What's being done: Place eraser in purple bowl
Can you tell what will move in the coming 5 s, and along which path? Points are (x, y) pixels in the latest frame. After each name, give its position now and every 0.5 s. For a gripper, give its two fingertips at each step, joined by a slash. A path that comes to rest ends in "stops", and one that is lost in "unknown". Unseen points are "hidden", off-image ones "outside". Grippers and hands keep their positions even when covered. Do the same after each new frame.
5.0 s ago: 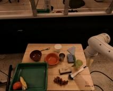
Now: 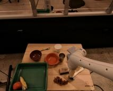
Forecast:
wooden block eraser: (65, 71) (65, 71) (65, 70) (65, 70) (65, 69) (65, 69) (65, 68) (65, 68) (65, 67) stops
robot gripper: (71, 77)/(70, 71) (71, 77)/(69, 70) (70, 76)/(69, 70) (70, 75)/(68, 69) (69, 74)/(68, 68) (69, 73)/(68, 68) (69, 73)/(67, 67) (68, 72)/(67, 66) (68, 71)/(66, 66) (67, 70)/(66, 65) (67, 69)/(65, 64)

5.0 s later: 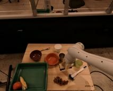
wooden block eraser: (66, 67) (64, 65) (62, 63) (60, 61) (58, 59) (56, 58) (54, 56) (52, 54) (50, 52) (48, 51) (47, 52)
robot gripper: (67, 69)/(65, 64) (65, 68)/(63, 63) (63, 66)/(61, 61) (61, 64)/(59, 59) (59, 62)/(57, 58) (57, 60)/(55, 56) (55, 58)/(53, 54) (53, 56)/(51, 52) (51, 55)/(50, 51) (49, 54)/(48, 50) (48, 54)/(47, 50)

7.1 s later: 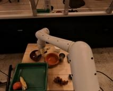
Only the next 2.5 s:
wooden block eraser: (41, 53) (40, 53) (40, 53) (38, 53) (36, 53) (36, 53)
robot gripper: (43, 55)/(41, 51) (42, 55)/(40, 51) (41, 55)/(39, 51) (40, 54)/(37, 51) (38, 54)/(35, 51) (38, 54)/(35, 51)

